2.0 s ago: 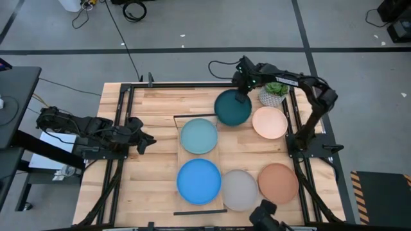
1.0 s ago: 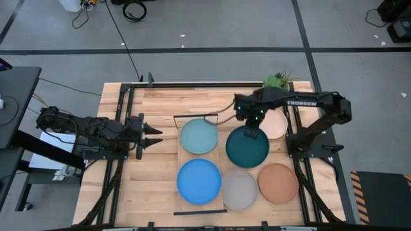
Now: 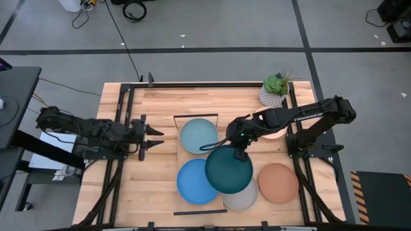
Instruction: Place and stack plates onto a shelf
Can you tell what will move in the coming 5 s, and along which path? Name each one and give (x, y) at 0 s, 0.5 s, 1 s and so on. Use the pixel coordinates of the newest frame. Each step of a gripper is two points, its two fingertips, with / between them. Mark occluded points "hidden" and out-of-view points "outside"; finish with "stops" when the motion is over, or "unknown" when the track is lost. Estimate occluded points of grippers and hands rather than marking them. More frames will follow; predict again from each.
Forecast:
dark teal plate: (229, 169) (222, 170) (209, 173) (202, 176) (199, 180) stops
robot's right gripper: (231, 147)/(231, 147) (227, 146)/(227, 145) (209, 150)/(209, 149) (195, 157)/(195, 155) (211, 148)/(211, 144) (233, 145)/(234, 141) (247, 143)/(248, 139) (247, 134)/(249, 130) (246, 139)/(248, 135) (254, 133)/(257, 130) (255, 132)/(257, 129)

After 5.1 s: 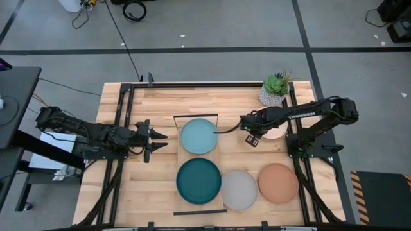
robot's right gripper: (255, 133)/(257, 129) (247, 157)/(248, 153) (243, 168)/(244, 164) (243, 170)/(244, 166) (244, 172)/(245, 169) (243, 175)/(243, 172) (243, 177)/(244, 173) (244, 178)/(245, 175) (247, 181)/(248, 176) (245, 180)/(247, 172) (245, 176)/(246, 171)

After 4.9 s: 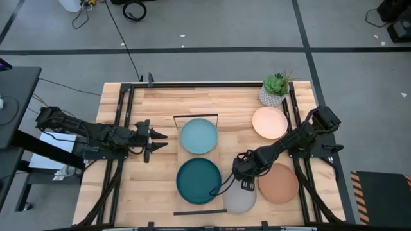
grey plate: (238, 192) (241, 192) (241, 186) (235, 176) (229, 166) (223, 155) (212, 144) stops
robot's left gripper: (168, 138)/(168, 143) (168, 138)/(168, 143) (168, 138)/(168, 143) (168, 138)/(168, 143) (168, 138)/(168, 143) (168, 137)/(168, 142) (168, 135)/(169, 141) (181, 143)/(181, 149) (188, 141)/(187, 145) (191, 137)/(190, 139) (192, 140)/(192, 142)
robot's right gripper: (245, 177)/(246, 171) (246, 174)/(246, 174) (246, 168)/(246, 167) (250, 153)/(250, 153) (245, 144)/(245, 144) (235, 139)/(235, 139) (225, 133)/(225, 132) stops

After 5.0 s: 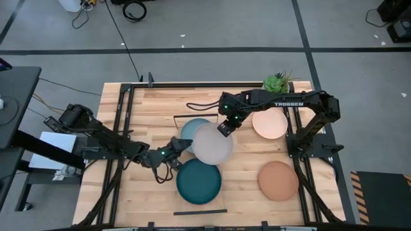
grey plate: (212, 144) (209, 146) (207, 145) (204, 144) (200, 139) (198, 135) stops
robot's left gripper: (192, 140)/(192, 142) (196, 142)/(194, 144) (196, 145)/(195, 147) (195, 148)/(194, 149) (191, 145)/(190, 146) (189, 142)/(189, 144) (189, 142)/(188, 148) (184, 137)/(183, 143) (184, 135)/(183, 142) (187, 132)/(187, 138) (186, 143)/(186, 150)
robot's right gripper: (225, 132)/(225, 132) (221, 133)/(222, 133) (219, 133)/(220, 132) (218, 131)/(220, 129) (229, 121)/(230, 119) (234, 122)/(236, 118) (234, 125)/(236, 122) (234, 127)/(236, 123) (237, 143)/(238, 139) (236, 146)/(237, 142) (227, 142)/(228, 139)

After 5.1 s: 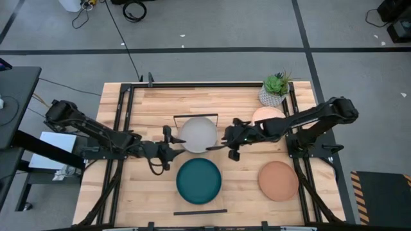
pale pink plate: (270, 123) (270, 123) (270, 123) (270, 123) (270, 123) (270, 123) (269, 124) (258, 132) (231, 142) (209, 141) (204, 137)
robot's left gripper: (186, 142)/(185, 150) (182, 146)/(182, 155) (180, 145)/(180, 153) (180, 133)/(181, 140) (182, 140)/(183, 148) (182, 141)/(183, 149) (182, 141)/(183, 149) (185, 145)/(185, 152) stops
robot's right gripper: (222, 143)/(222, 139) (213, 145)/(213, 141) (222, 140)/(223, 136) (219, 145)/(220, 142) (241, 138)/(241, 135) (257, 133)/(261, 128) (261, 138)/(263, 135) (257, 147)/(257, 146) (239, 164)/(239, 163) (219, 159)/(219, 159) (216, 154)/(216, 154)

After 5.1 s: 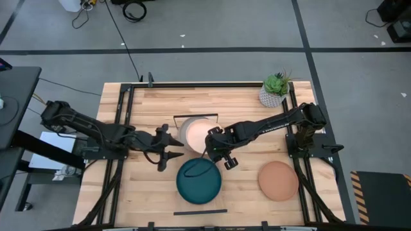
terracotta plate: (278, 181) (278, 181) (278, 181) (278, 181) (278, 181) (278, 181) (267, 180) (252, 173) (240, 163) (228, 153) (223, 151)
robot's left gripper: (184, 146)/(184, 153) (179, 143)/(180, 150) (179, 142)/(180, 149) (178, 139)/(179, 146) (177, 145)/(178, 152) (175, 146)/(177, 153) (177, 145)/(177, 153) (179, 140)/(179, 148) (183, 134)/(182, 140) (185, 144)/(183, 149) (196, 147)/(194, 150)
robot's right gripper: (216, 154)/(216, 153) (210, 147)/(209, 147) (212, 148)/(210, 144) (229, 151)/(229, 147) (260, 168)/(258, 164) (265, 171)/(263, 165) (260, 165)/(260, 165) (250, 153)/(250, 153) (242, 142)/(242, 142) (235, 136)/(235, 136) (231, 134)/(231, 133)

